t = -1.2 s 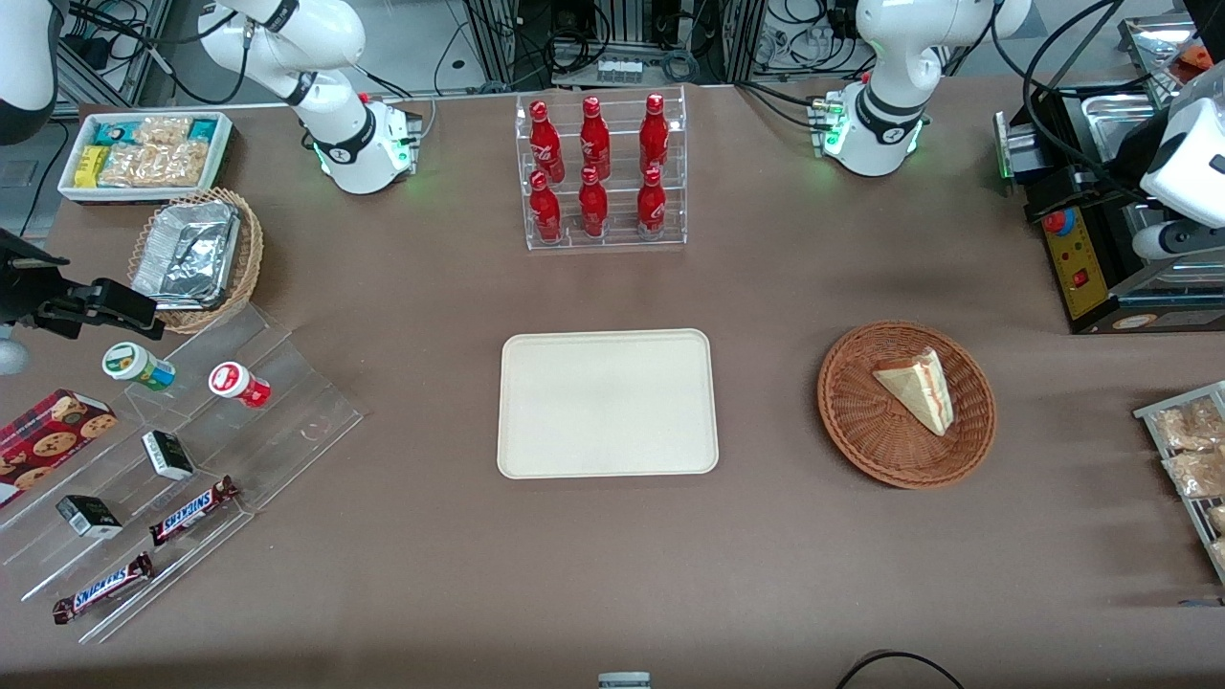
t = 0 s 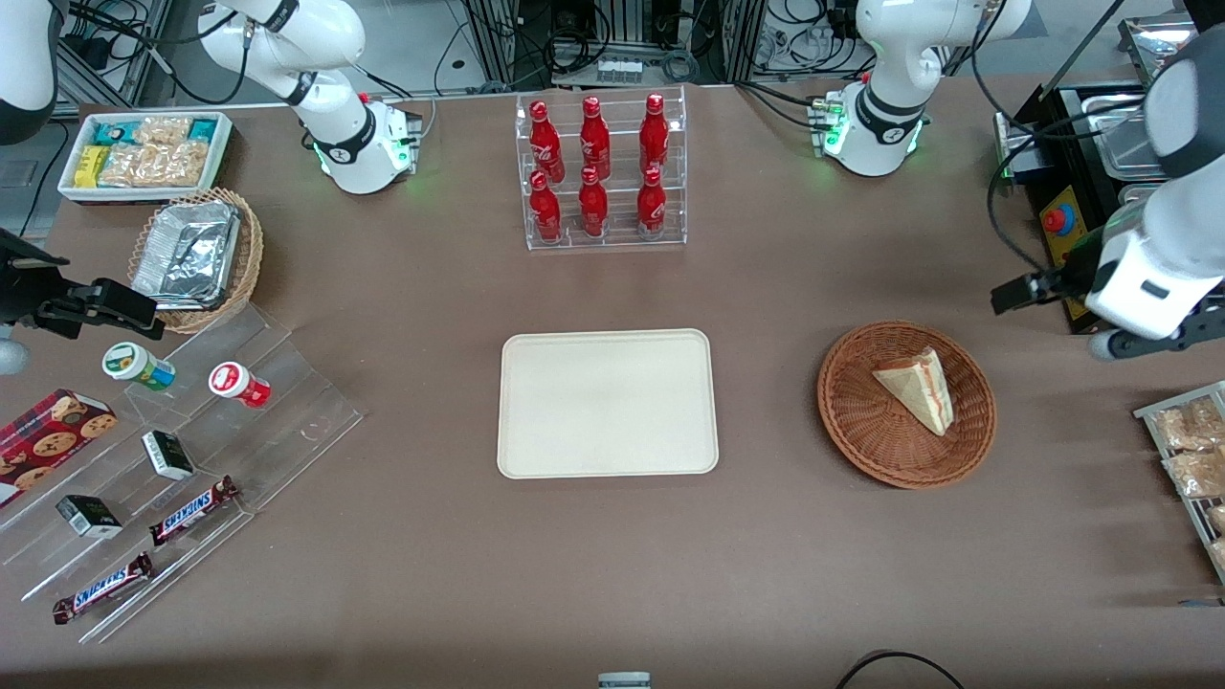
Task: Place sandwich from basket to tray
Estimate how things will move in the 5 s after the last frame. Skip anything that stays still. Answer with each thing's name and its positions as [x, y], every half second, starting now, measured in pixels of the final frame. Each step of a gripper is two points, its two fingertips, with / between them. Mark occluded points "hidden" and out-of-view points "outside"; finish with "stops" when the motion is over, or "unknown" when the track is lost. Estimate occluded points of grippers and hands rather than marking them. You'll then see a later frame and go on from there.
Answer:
triangular sandwich: [919, 389] [919, 389] [919, 389] [919, 389] [919, 389] [919, 389] [915, 389] [902, 382] [868, 379] [778, 386] [694, 391]
gripper: [998, 307]/[1067, 289] [959, 342]/[1014, 314] [935, 346]/[984, 319] [916, 361]/[961, 335] [907, 386]/[949, 359] [908, 385]/[927, 368] [908, 380]/[916, 372] [920, 362]/[928, 357] [868, 350]/[877, 347] [769, 343]/[778, 342] [695, 354]/[703, 354]

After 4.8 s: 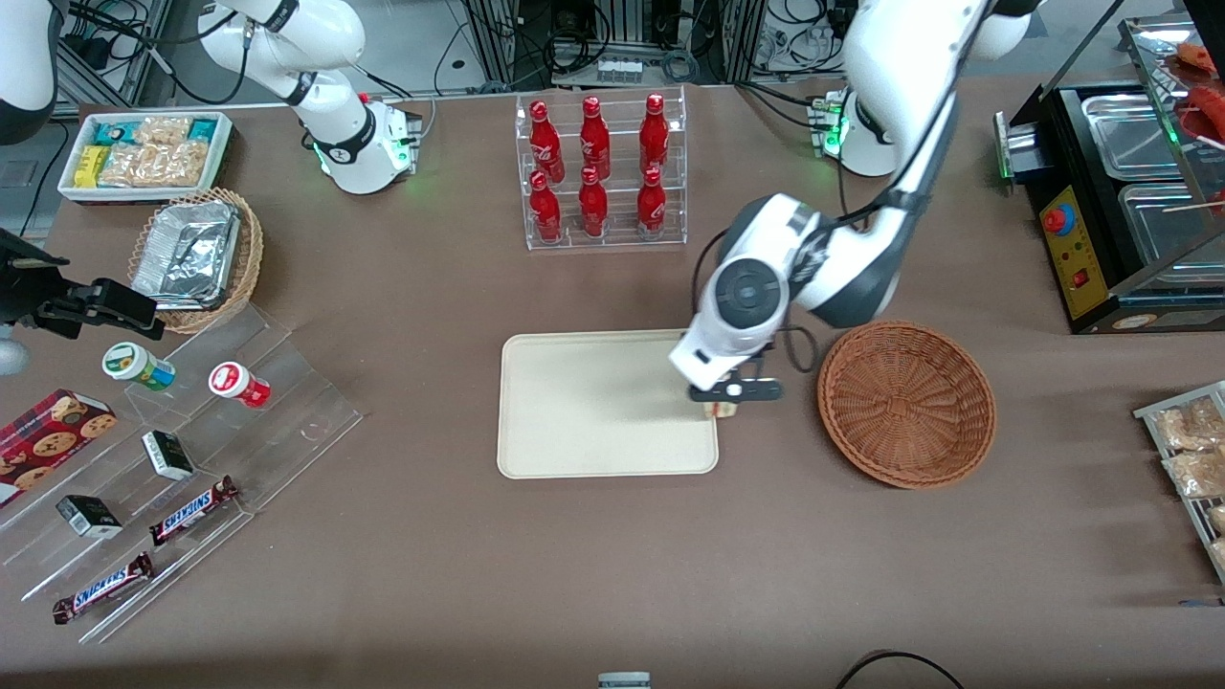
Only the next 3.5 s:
triangular sandwich: [720, 389] [664, 397] [649, 406] stops
gripper: [720, 352]/[729, 351] [664, 366]/[672, 366] [651, 386]/[659, 386] [648, 391]/[657, 392] [636, 394]/[674, 395] [656, 409]/[713, 406] [777, 438]/[841, 423] [922, 397]/[992, 379]

